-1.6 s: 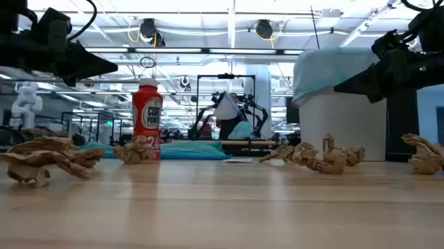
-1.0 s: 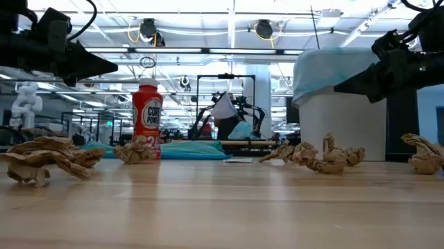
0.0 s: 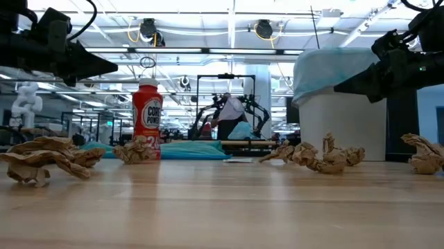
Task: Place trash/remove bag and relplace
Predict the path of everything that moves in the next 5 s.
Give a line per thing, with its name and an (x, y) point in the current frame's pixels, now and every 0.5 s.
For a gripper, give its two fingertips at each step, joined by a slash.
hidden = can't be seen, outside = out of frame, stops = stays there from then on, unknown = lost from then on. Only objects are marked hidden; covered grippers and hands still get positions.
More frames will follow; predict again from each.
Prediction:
white trash bin with blue liner: (344, 104) (344, 104) (344, 104) (344, 104) (344, 104) (344, 104) (344, 104) (344, 104) (344, 104) (334, 100) (320, 95)
crumpled brown paper: (350, 156) (350, 156) (350, 156) (350, 156) (344, 150) (318, 120) hidden hidden hidden hidden hidden
robot's left gripper: (117, 67)/(117, 67) (117, 67)/(117, 67) (117, 68)/(117, 68) (117, 66)/(117, 66) (117, 66)/(117, 66) (117, 67)/(117, 67) (117, 67)/(117, 67) (117, 67)/(117, 67) (117, 48)/(117, 47) (115, 19)/(115, 16) (117, 17)/(117, 14)
robot's right gripper: (333, 90)/(333, 90) (333, 90)/(333, 90) (334, 84)/(334, 84) (345, 110)/(344, 112) (347, 140)/(347, 145) (335, 145)/(336, 145) (293, 41)/(293, 41) (315, 21)/(315, 21) (321, 55)/(327, 53) (314, 67)/(316, 68) (296, 54)/(296, 54)

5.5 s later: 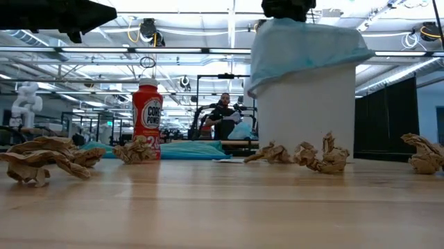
white trash bin with blue liner: (307, 90) (298, 84) stops
red Core Power bottle: (147, 120) (147, 120) (147, 120) (147, 120) (147, 120) (148, 121) (149, 121) (151, 121) (151, 121) (167, 92) (187, 39)
robot's left gripper: (117, 14)/(116, 11) (117, 14)/(116, 12) (117, 13)/(116, 10) (117, 14)/(117, 11) (131, 49)/(134, 45) (147, 73)/(155, 69) (152, 85)/(161, 82) (149, 79)/(158, 79) (151, 90)/(160, 89) (164, 67)/(171, 63) (178, 9)/(183, 1)
robot's right gripper: (268, 46)/(268, 46) (256, 27)/(256, 27) (259, 12)/(260, 12) (271, 29)/(271, 30) outside outside outside outside outside outside (299, 0)/(300, 1)

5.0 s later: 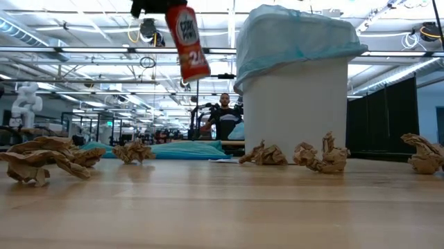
red Core Power bottle: (187, 39) (185, 15) (198, 1) (226, 2) (254, 3) (271, 4) hidden hidden hidden hidden hidden
robot's left gripper: (178, 9)/(183, 1) outside outside outside outside outside outside outside outside (204, 40)/(204, 40) (203, 44)/(203, 44)
robot's right gripper: (299, 0)/(300, 1) outside (280, 6)/(280, 6) (284, 55)/(284, 55) (282, 72)/(282, 72) (273, 59)/(275, 56) (277, 62)/(280, 57) (289, 9)/(292, 13) (327, 2)/(328, 2) (354, 31)/(354, 31) (367, 59)/(367, 59)

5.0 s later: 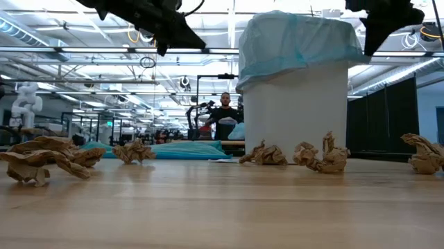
robot's left gripper: (203, 44)/(203, 44) (183, 72)/(183, 72) (192, 115)/(190, 117) (206, 145)/(202, 151) (212, 153)/(210, 160) (220, 150)/(218, 157) (217, 159)/(216, 160) (215, 153)/(211, 161) (212, 149)/(208, 159) (209, 145)/(203, 155) (206, 154)/(201, 162)
robot's right gripper: (367, 59)/(367, 59) (372, 54)/(372, 54) (372, 52)/(372, 52) (372, 52)/(372, 52) (370, 51)/(370, 51) (366, 50)/(366, 50) stops

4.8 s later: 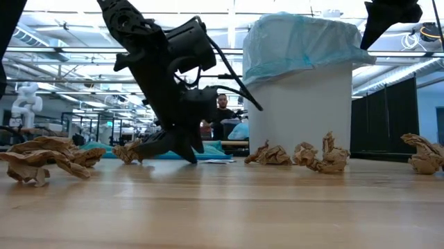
flat white wrapper: (217, 161) (218, 156) (220, 150) (214, 138) (184, 134) (170, 165) (170, 165) (170, 165) (174, 164) (182, 164) (163, 163)
robot's left gripper: (202, 152)/(196, 162) (207, 157)/(205, 162) (207, 158)/(207, 159) (206, 117)/(206, 117) (200, 23)/(200, 23) (173, 50)/(172, 49) (194, 108)/(188, 109) (200, 140)/(198, 144) (205, 166)/(206, 171) (213, 183)/(213, 183) (214, 133)/(214, 133)
robot's right gripper: (363, 49)/(363, 49) (363, 49)/(363, 49) (362, 48)/(362, 48) (362, 46)/(362, 46) (353, 5)/(353, 5) outside outside stops

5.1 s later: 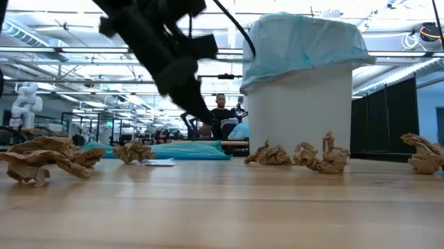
crumpled brown paper: (134, 151) (134, 151) (138, 150) (151, 147) (143, 149) (133, 153) (132, 155) (137, 136) (184, 50) (214, 33) (243, 16)
robot's left gripper: (213, 119)/(213, 119) (156, 118)/(156, 118) (165, 164)/(165, 164) (192, 129)/(192, 129) (158, 143)/(158, 143) (150, 100)/(148, 99) (137, 139)/(131, 140) (137, 142)/(137, 142) (196, 26)/(196, 26) outside outside
robot's right gripper: outside outside (280, 2)/(280, 2) (276, 21)/(276, 21) (274, 19)/(274, 19) (273, 21)/(273, 21) (274, 21)/(274, 21) outside outside (340, 21)/(340, 21) (334, 31)/(334, 31)

